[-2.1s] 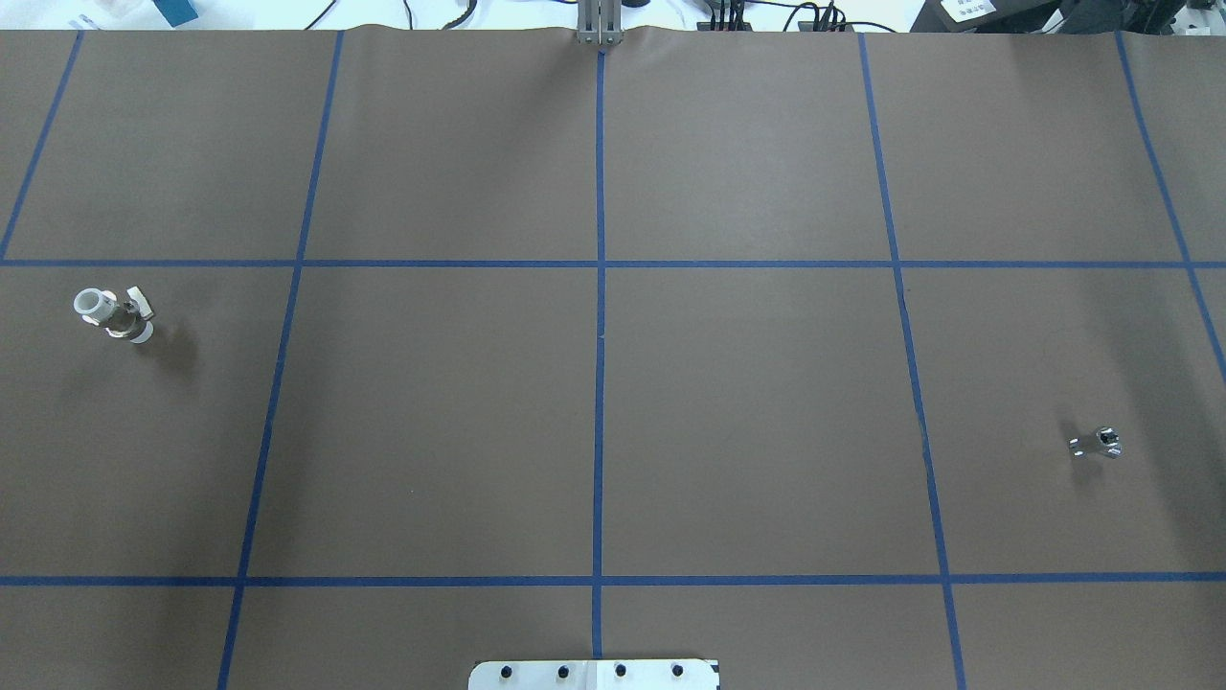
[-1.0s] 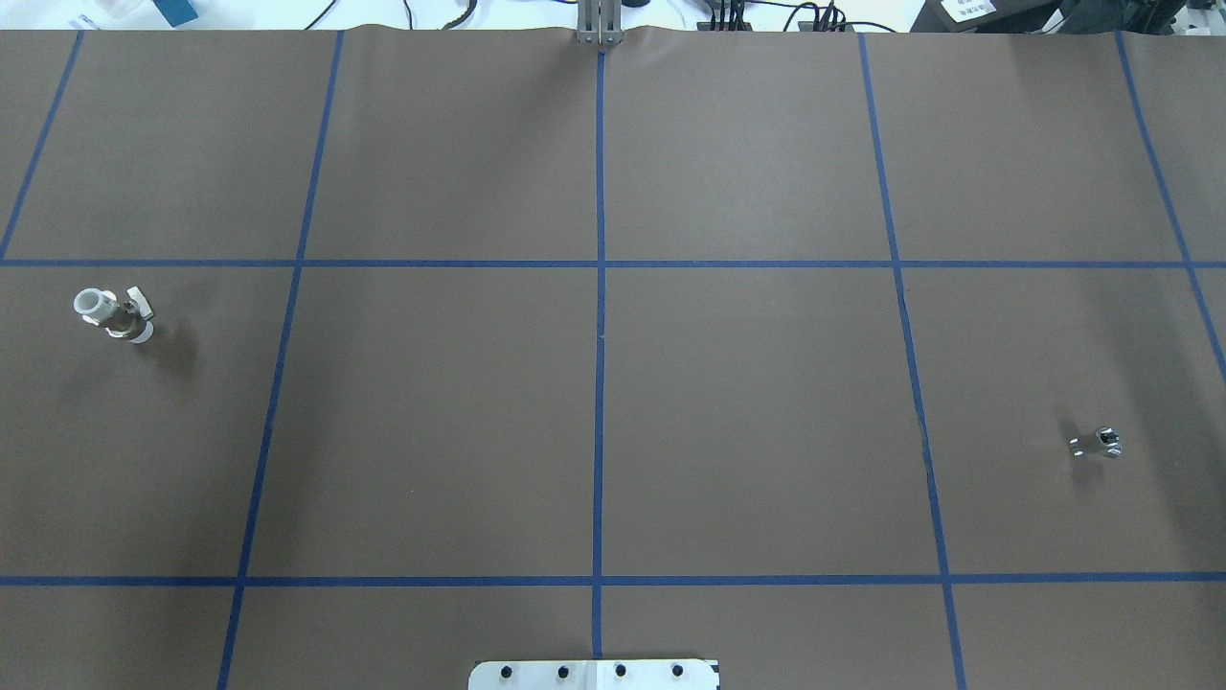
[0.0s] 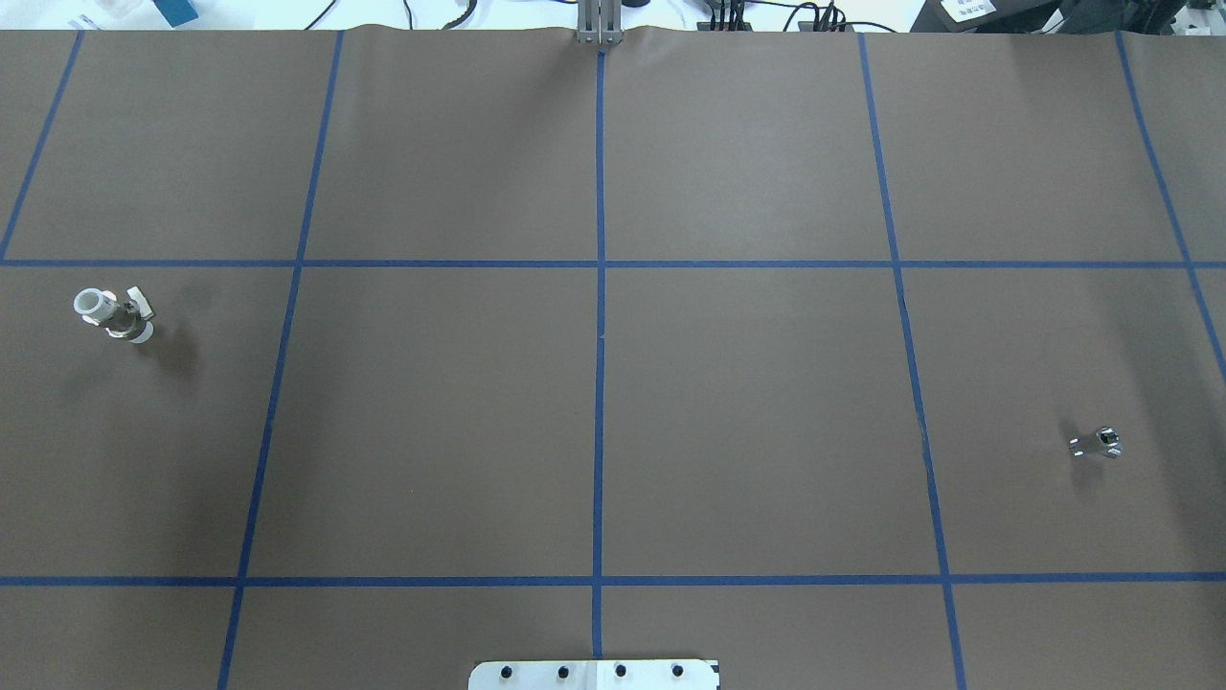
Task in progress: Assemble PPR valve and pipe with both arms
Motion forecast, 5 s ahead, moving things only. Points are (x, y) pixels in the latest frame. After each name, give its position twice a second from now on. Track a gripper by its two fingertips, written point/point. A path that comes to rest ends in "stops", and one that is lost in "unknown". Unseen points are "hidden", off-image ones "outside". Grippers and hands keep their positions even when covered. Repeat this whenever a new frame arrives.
white PPR valve with handle: (117, 314) (117, 314) (117, 314) (117, 314) (118, 314) (119, 314) (159, 291) (222, 274) (343, 281) (450, 299) (554, 318)
robot's left gripper: outside outside (22, 257)/(84, 278) (71, 292)/(133, 314) (81, 306)/(140, 328) (102, 310)/(140, 324) (128, 297)/(157, 306) (204, 273)/(235, 273) (327, 280)/(358, 271) (474, 314)/(507, 302) (563, 326)/(595, 312)

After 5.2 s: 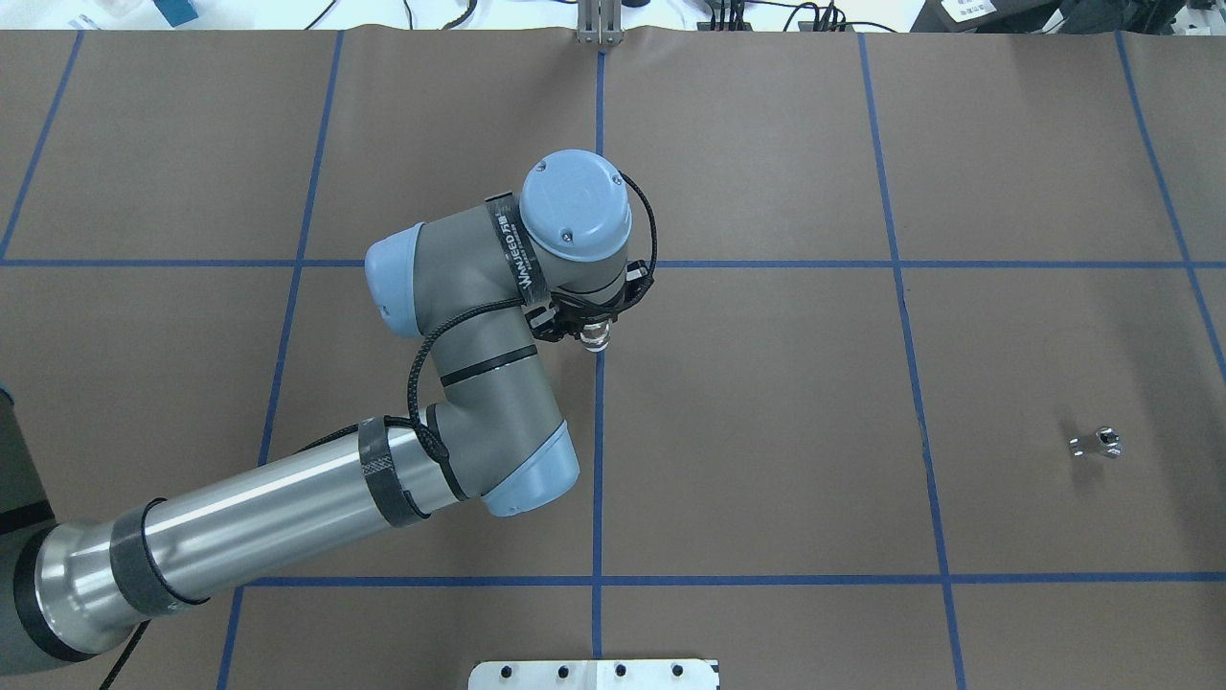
robot's left gripper: (580, 331)/(611, 316) (582, 339)/(614, 325) (580, 347)/(622, 332) (551, 330)/(624, 311) (409, 274)/(495, 270) (133, 194)/(223, 218) outside outside stops
robot's right gripper: outside outside outside outside outside outside (1138, 282)/(1211, 265) (1122, 375)/(1194, 358) (1081, 427)/(1145, 408) (1083, 442)/(1133, 425) (1084, 443)/(1124, 429)

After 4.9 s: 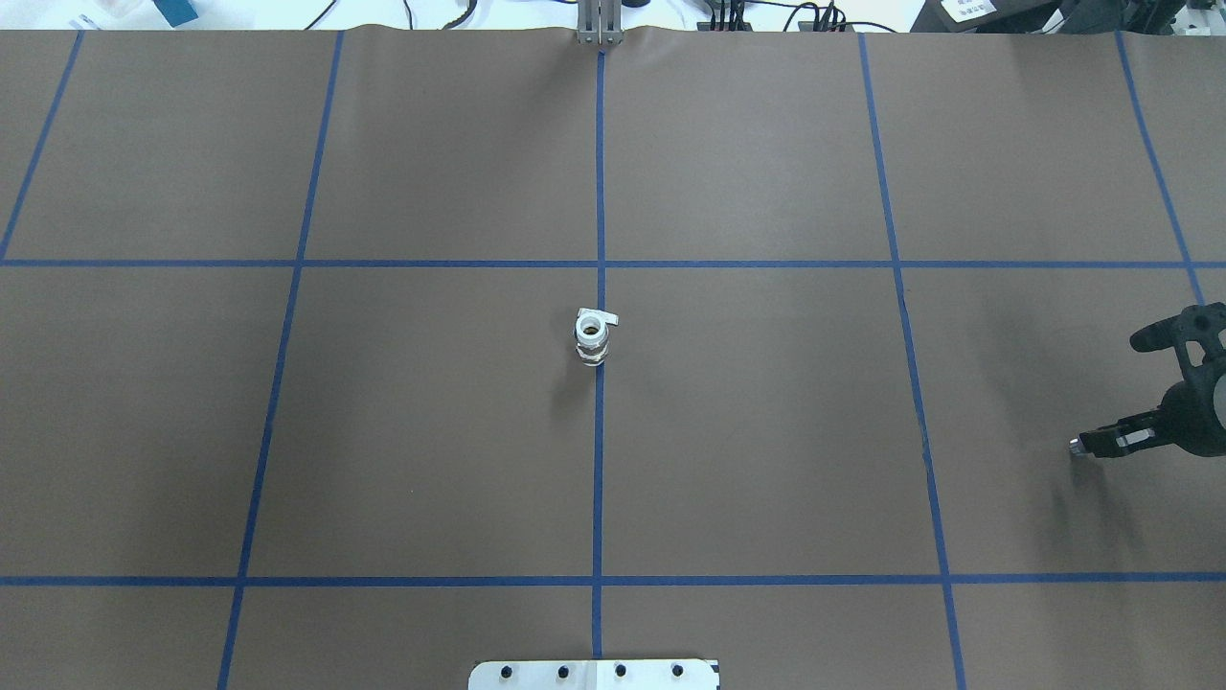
small chrome pipe fitting: (1096, 443) (1096, 443) (1089, 438) (1068, 422) (1023, 387) (936, 316) (841, 274) (732, 281) (623, 287) (600, 298) (591, 311)
robot's right gripper: (1083, 443)/(1125, 428) (1087, 445)/(1124, 432) (1088, 444)/(1117, 434) (1076, 435)/(1095, 428) (1035, 388)/(1053, 382) (943, 299)/(963, 295) (821, 254)/(845, 251) (688, 257)/(714, 257) (603, 284)/(628, 285) (578, 305)/(602, 306) (578, 308)/(601, 308)

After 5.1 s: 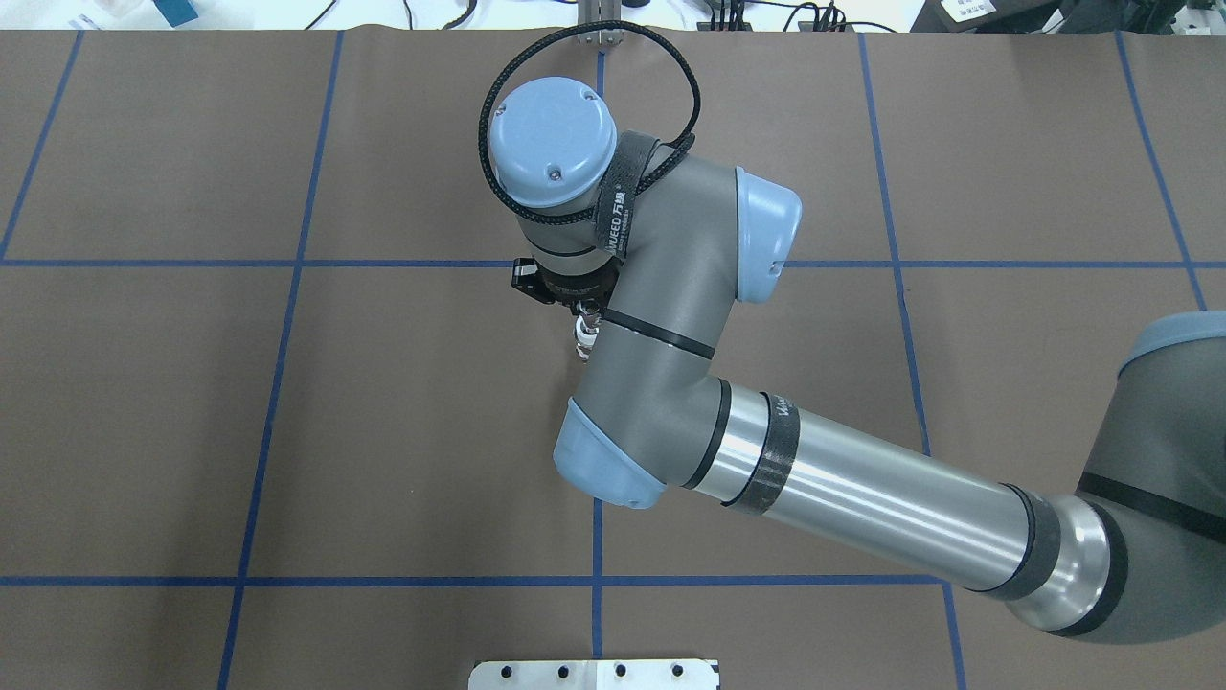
robot's right gripper: (578, 308)/(601, 309) (577, 313)/(600, 314) (577, 317)/(600, 317) (563, 316)/(616, 317) (548, 295)/(629, 297) (605, 175)/(692, 178) (795, 76)/(880, 66) (1009, 106)/(1082, 80) (1166, 196)/outside outside outside

